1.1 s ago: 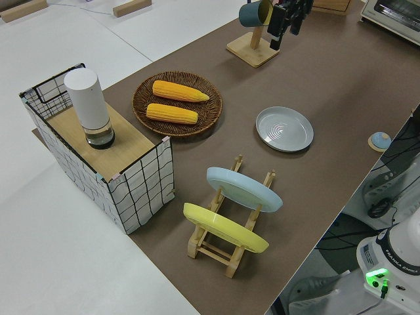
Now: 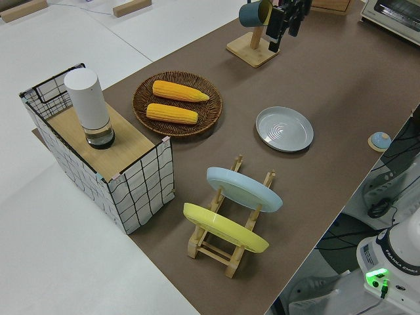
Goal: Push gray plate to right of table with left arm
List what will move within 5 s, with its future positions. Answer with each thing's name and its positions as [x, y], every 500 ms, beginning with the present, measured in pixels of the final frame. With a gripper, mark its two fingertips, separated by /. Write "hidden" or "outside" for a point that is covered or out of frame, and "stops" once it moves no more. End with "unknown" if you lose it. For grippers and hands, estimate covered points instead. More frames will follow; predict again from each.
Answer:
gray plate: [285, 129] [285, 129] [285, 129] [285, 129] [285, 129] [285, 129] [285, 129] [286, 127] [288, 123] [292, 118] [300, 109]
black robot gripper: [273, 51]/[293, 35] [272, 85]/[288, 69] [272, 119]/[283, 103] [271, 144]/[283, 124] [269, 152]/[282, 132] [269, 154]/[280, 137] [271, 151]/[277, 141] [274, 147]/[277, 143] [277, 144]/[280, 140] [284, 138]/[287, 134] [295, 130]/[298, 126]

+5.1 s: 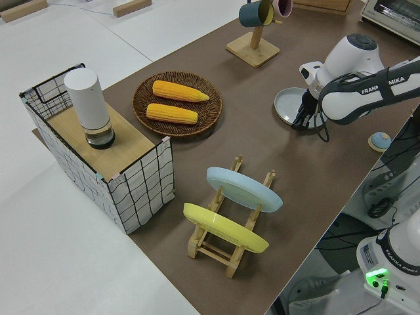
gray plate: [301, 108] [319, 89] [326, 81] [329, 75] [331, 72] stops
black robot gripper: [297, 129]/[299, 125] [319, 108]/[321, 105] [327, 99]/[329, 95] [331, 95]/[332, 89] [332, 95]/[333, 85] [329, 91]/[330, 79] [320, 83]/[325, 70] [311, 75]/[320, 61] [294, 73]/[306, 59] [283, 70]/[298, 55] [280, 64]/[297, 48]

